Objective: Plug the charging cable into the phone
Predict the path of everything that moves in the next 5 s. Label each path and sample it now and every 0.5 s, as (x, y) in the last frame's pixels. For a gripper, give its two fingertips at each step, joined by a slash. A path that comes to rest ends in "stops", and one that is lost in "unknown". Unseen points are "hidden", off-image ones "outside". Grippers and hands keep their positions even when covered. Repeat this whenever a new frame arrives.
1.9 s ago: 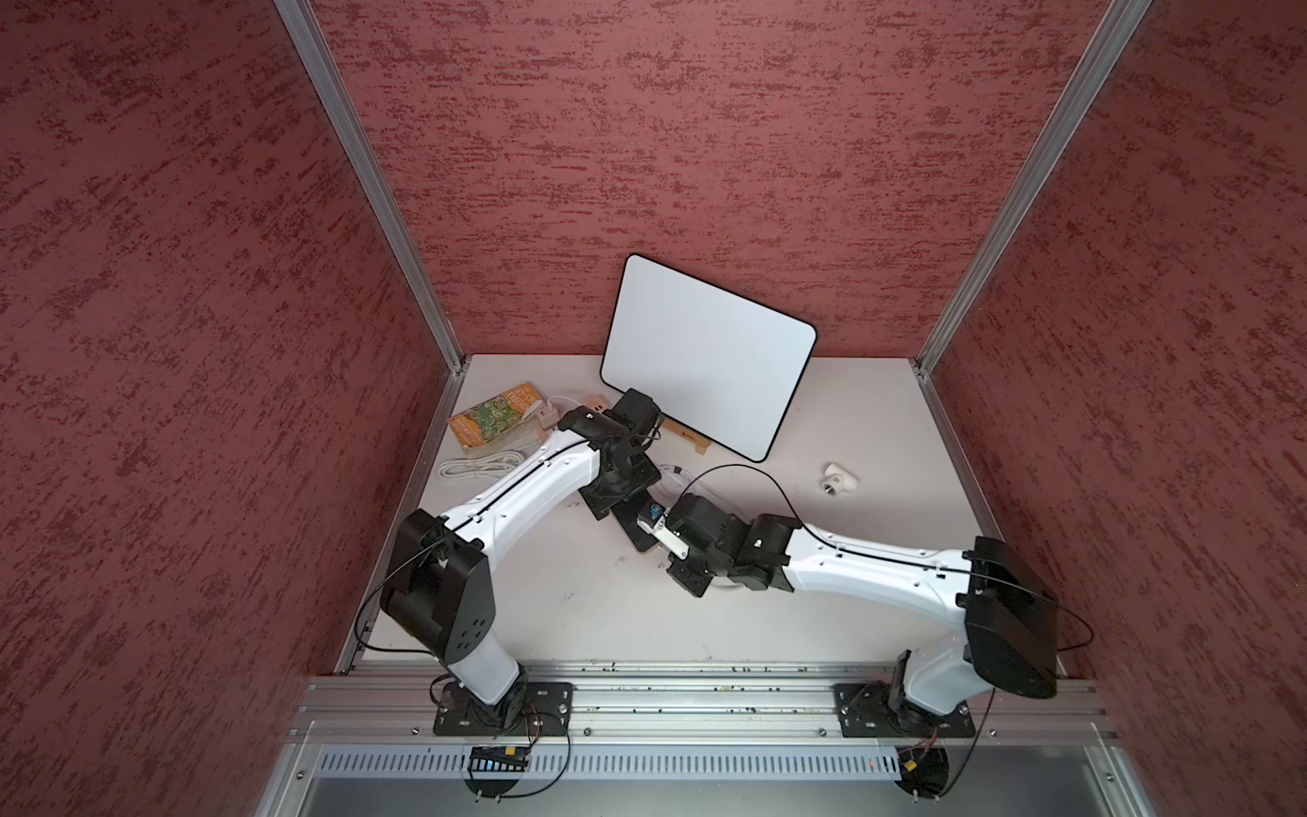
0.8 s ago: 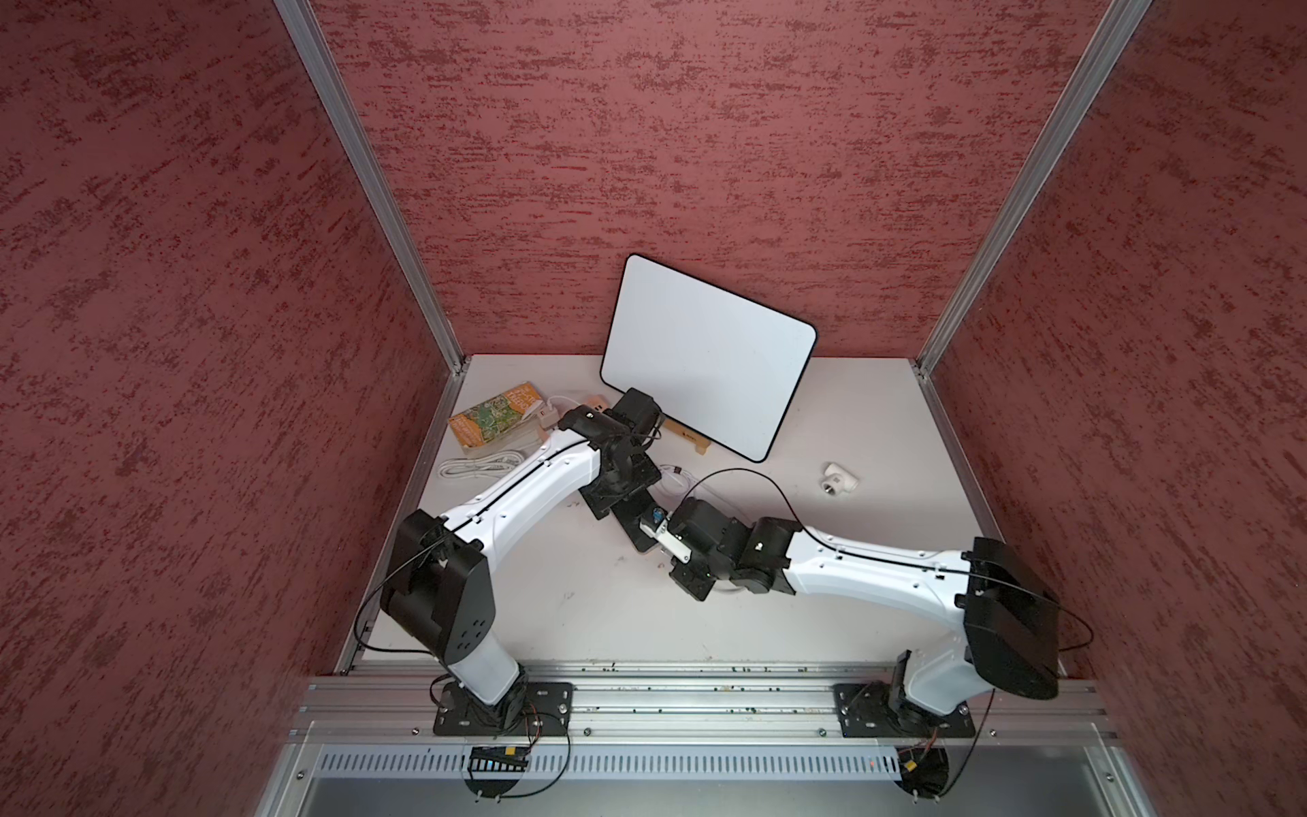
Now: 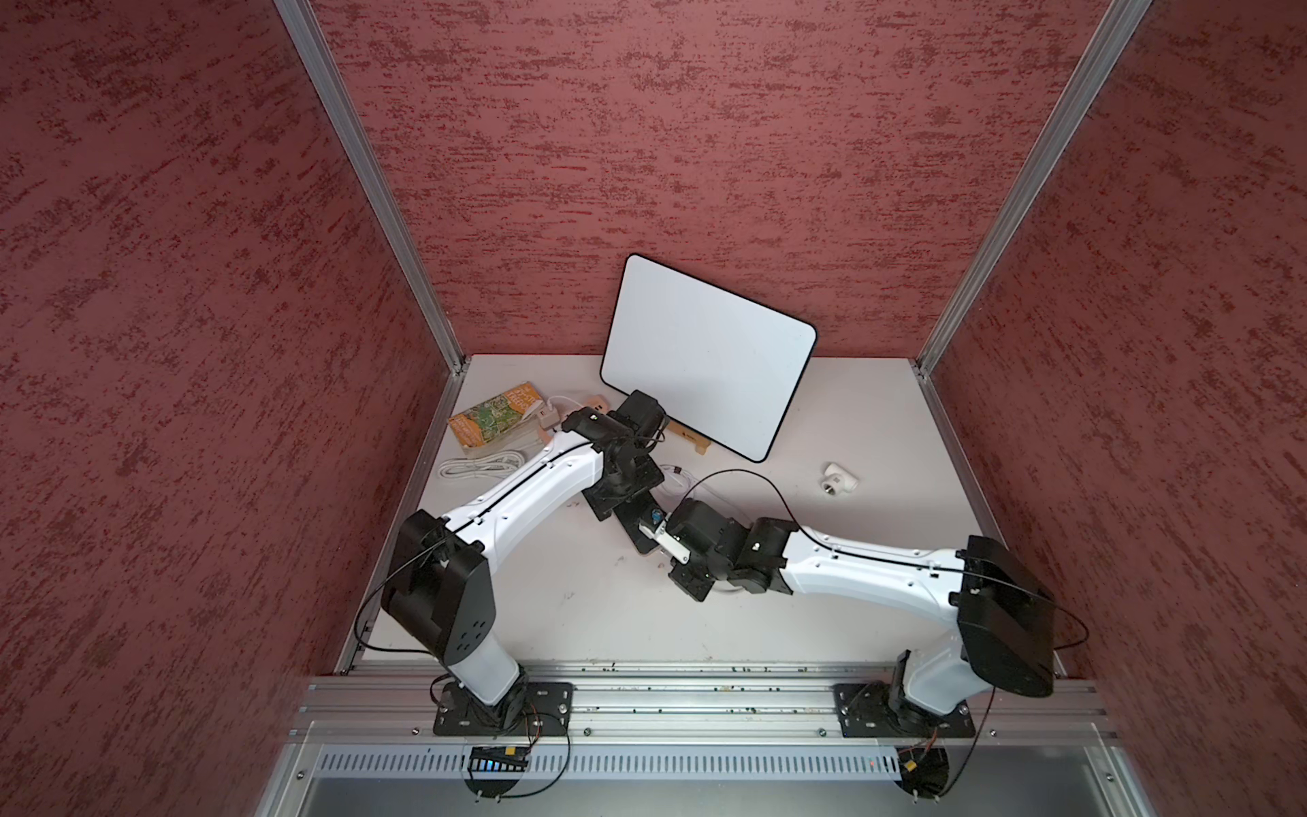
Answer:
black phone: (633, 517) (635, 517) (636, 515) (638, 512) (641, 511) (643, 509) (645, 509) (649, 509) (652, 507) stops
robot's left gripper: (610, 508)/(647, 485) (610, 508)/(646, 484) (613, 505)/(650, 482) (615, 503)/(650, 478) (615, 502)/(649, 477) (616, 499)/(652, 475) (620, 502)/(652, 475) (623, 501)/(657, 475) (627, 501)/(661, 475) stops
robot's right gripper: (674, 565)/(676, 563) (672, 562)/(674, 559) (675, 558)/(677, 555) (675, 552)/(677, 550) (676, 550)/(678, 547) (677, 547)/(679, 544) (680, 544)/(683, 542) (682, 545)/(684, 543) (685, 544)/(687, 542) (686, 543)/(689, 541) (680, 540)/(696, 526)

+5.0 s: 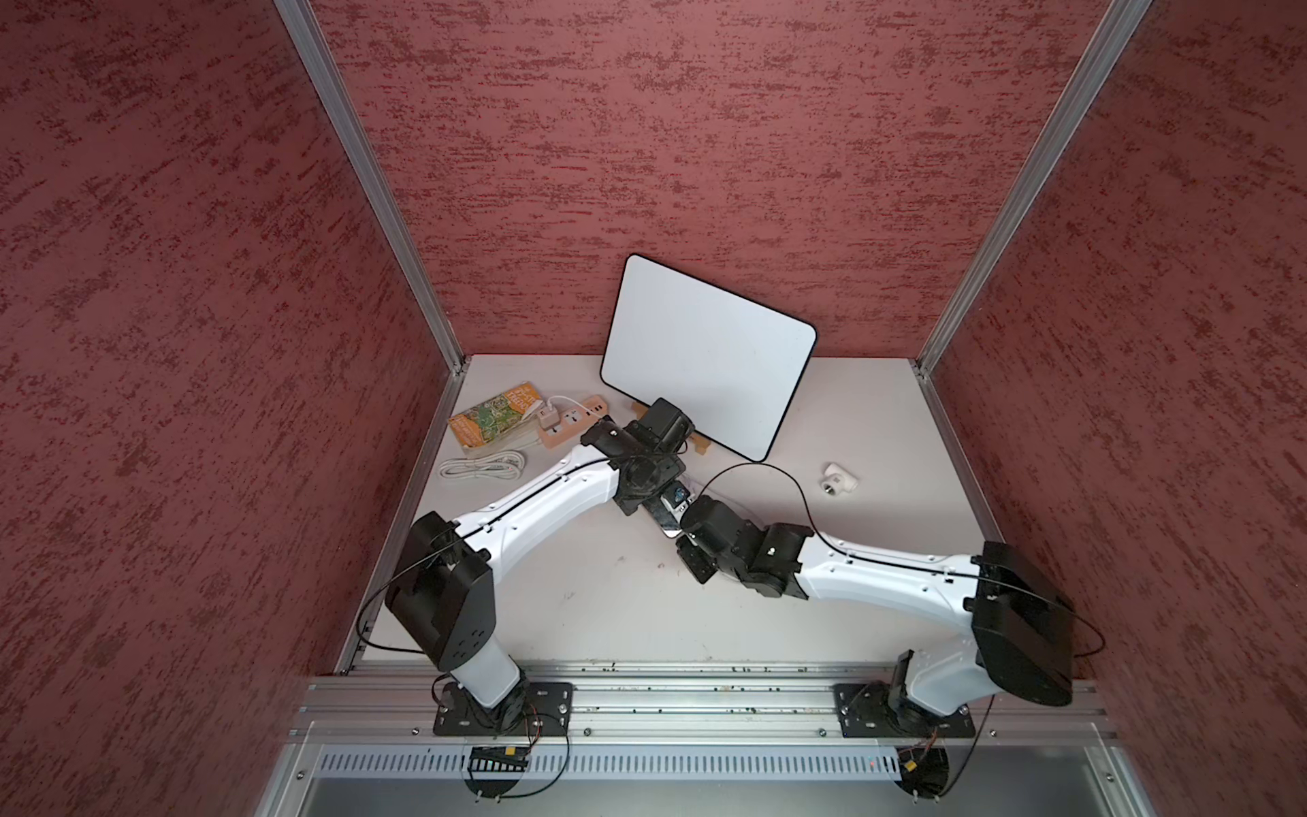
black phone: (660, 504) (668, 513) (659, 518) (644, 514) (617, 511) (602, 506) stops
robot's left gripper: (635, 496)/(668, 470) (641, 500)/(675, 475) (635, 513)/(669, 487) (618, 510)/(651, 484) (588, 507)/(623, 481) (575, 503)/(609, 480) stops
robot's right gripper: (680, 540)/(695, 527) (669, 542)/(710, 510) (685, 518)/(730, 491) (721, 500)/(767, 491) (717, 505)/(754, 506) (705, 518)/(737, 520) (703, 521)/(735, 521) (700, 525)/(731, 524) stops

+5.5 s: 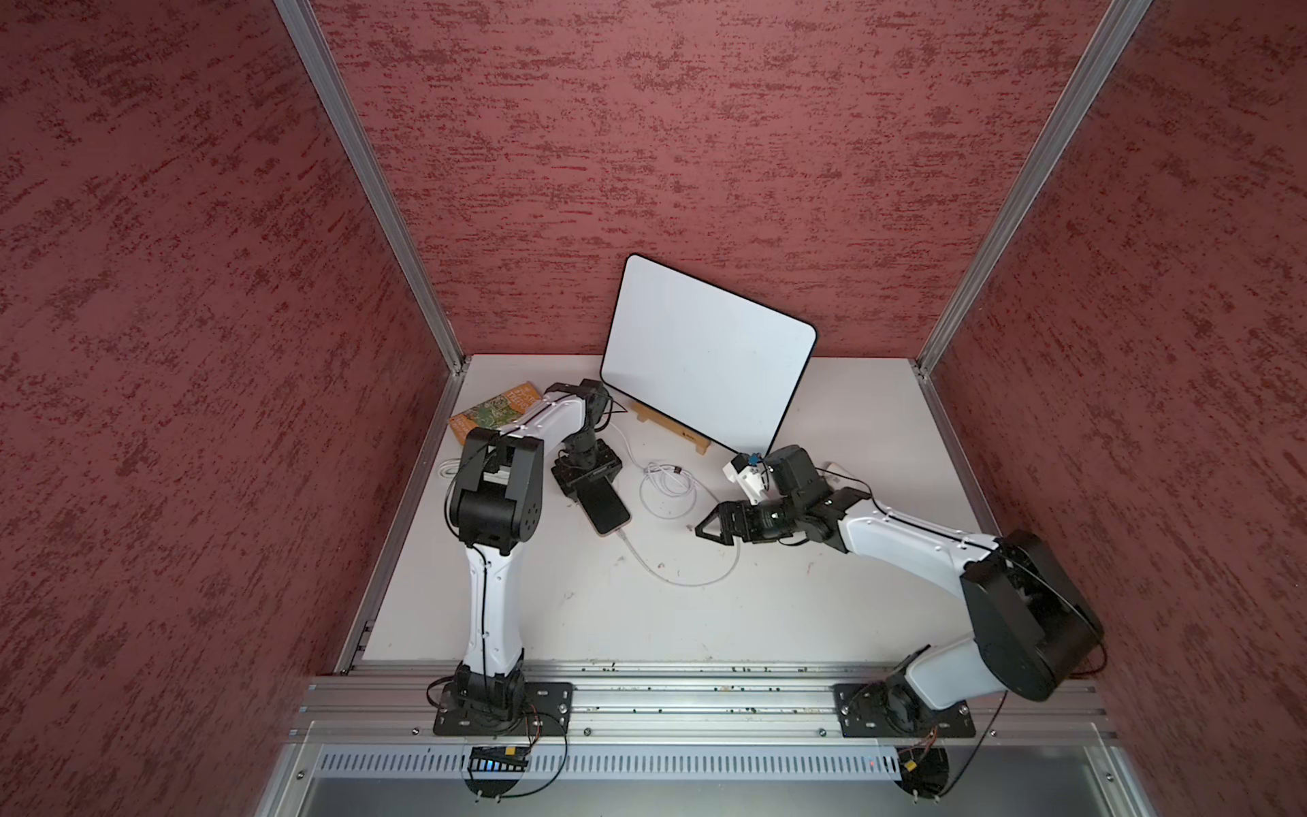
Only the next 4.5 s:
robot's left gripper: (576, 499)/(608, 482) (576, 504)/(615, 479) (573, 496)/(614, 467) (537, 485)/(586, 462) (518, 465)/(567, 449) (489, 460)/(536, 440) (492, 461)/(538, 449) (524, 461)/(570, 461) (504, 458)/(553, 452) (502, 458)/(551, 452)
robot's right gripper: (697, 531)/(727, 530) (697, 531)/(727, 530) (709, 511)/(740, 508) (783, 455)/(827, 458) (830, 454)/(883, 454) stops

